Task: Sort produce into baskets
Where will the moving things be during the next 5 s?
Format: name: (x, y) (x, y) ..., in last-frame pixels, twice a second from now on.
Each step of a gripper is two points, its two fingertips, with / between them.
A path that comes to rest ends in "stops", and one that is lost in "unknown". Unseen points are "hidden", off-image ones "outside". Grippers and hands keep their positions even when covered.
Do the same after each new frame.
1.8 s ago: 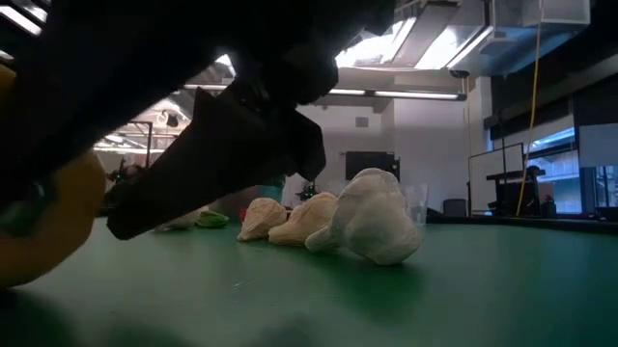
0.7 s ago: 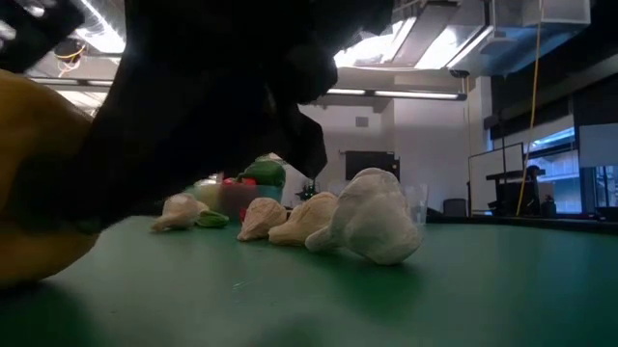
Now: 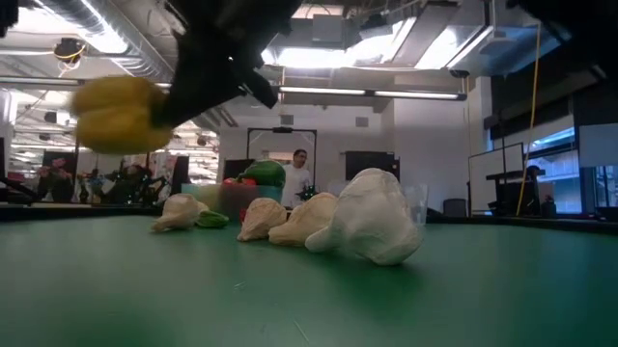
yellow bell pepper: (123, 116) (217, 128) (210, 144) (210, 160) (213, 165) (201, 171) stops
robot's left gripper: outside outside outside outside (130, 1)/(130, 1) (130, 1)/(130, 1) (129, 2)/(129, 2) (128, 3)/(128, 3) (125, 21)/(125, 11) (129, 62)/(133, 54) (147, 71)/(151, 64)
robot's right gripper: (169, 121)/(169, 121) (233, 129)/(233, 129) (231, 145)/(231, 145) (232, 162)/(232, 162) (235, 163)/(235, 164) (231, 161)/(236, 164) (228, 146)/(234, 151) (294, 53)/(295, 61) (390, 39)/(388, 57) (372, 151)/(377, 157) (357, 199)/(366, 201)

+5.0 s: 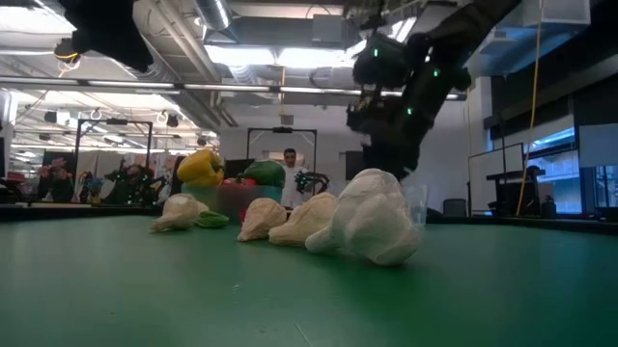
robot's left gripper: (147, 71)/(151, 64) (152, 78)/(156, 72) (152, 78)/(156, 73) (152, 78)/(156, 73) (151, 78)/(154, 73) (130, 82)/(130, 77) (121, 72)/(122, 65) (118, 72)/(118, 64) outside outside outside
robot's right gripper: (357, 199)/(366, 201) (366, 226)/(377, 227) (372, 229)/(380, 229) (358, 214)/(359, 214) (269, 107)/(269, 107) outside outside outside outside outside outside

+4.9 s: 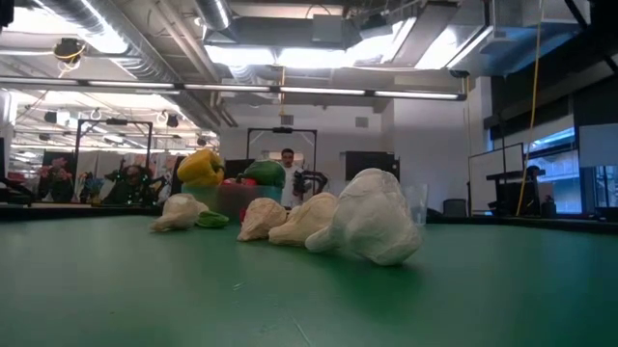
robot's right gripper: outside outside outside outside outside outside outside/(129, 14) (132, 16)/(160, 47) (153, 45)/(176, 69) (220, 108)/(233, 119) (292, 180)/(306, 186)

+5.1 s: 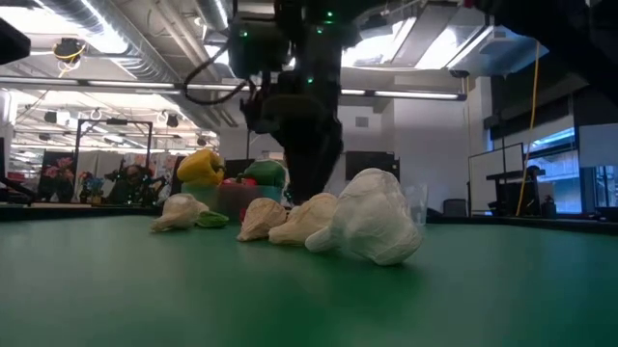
red chili pepper: (255, 216) hidden (280, 221) (281, 220) (278, 196) (266, 122) (257, 26) (253, 12) (251, 6) stops
robot's left gripper: outside outside (46, 84)/outside (126, 88)/(92, 34) (163, 79)/(141, 21) (193, 47)/outside (212, 8)/outside (231, 25)/outside (243, 33)/outside (248, 25)/outside (251, 22)/outside
robot's right gripper: (297, 200)/(311, 202) (289, 219)/(303, 219) (293, 235)/(301, 235) (299, 242)/(306, 242) (300, 235)/(303, 234) (252, 109)/(255, 114) (253, 24)/(255, 33) (247, 6)/(249, 15) outside/(248, 7) outside/(248, 8) outside/(246, 1)

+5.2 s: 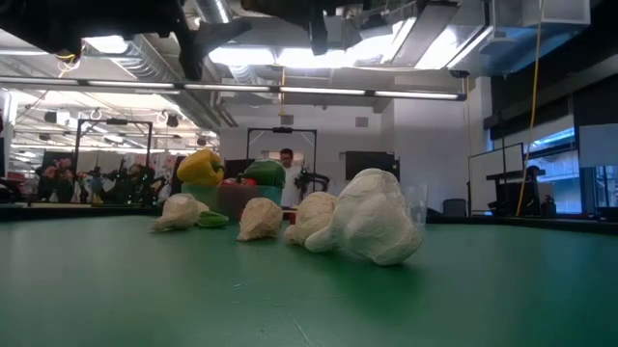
robot's left gripper: (251, 23)/outside (254, 21)/outside (253, 16)/outside (251, 12)/outside (251, 13)/outside (251, 14)/(249, 1) (240, 17)/(236, 2) outside outside outside outside
robot's right gripper: outside/(243, 2) outside/(237, 6) outside/(238, 7) outside/(238, 8) (237, 6)/(240, 16) (236, 4)/(245, 31) (244, 29)/(256, 64) (259, 44)/(270, 81) (261, 50)/(273, 85) (261, 50)/(273, 85) (276, 90)/(292, 112)

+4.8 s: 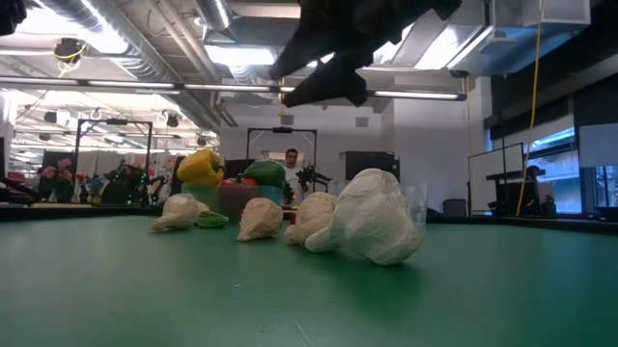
red chili pepper: (293, 217) (293, 217) (293, 217) (293, 217) (293, 217) (283, 149) (261, 71) (249, 35) (245, 6) hidden hidden
robot's left gripper: outside outside (150, 113)/(141, 71) (169, 119)/(164, 82) (175, 121)/(172, 85) (214, 94)/(215, 63) (232, 70)/(234, 32) (238, 46)/outside (236, 27)/outside (235, 18)/outside (234, 19)/outside
robot's right gripper: (270, 77)/(285, 104) (295, 123)/(313, 133) (287, 193)/(307, 194) (287, 228)/(308, 227) (292, 225)/(296, 225) (277, 149)/(280, 152) (259, 72)/(262, 77) (247, 38)/(250, 44) outside outside outside

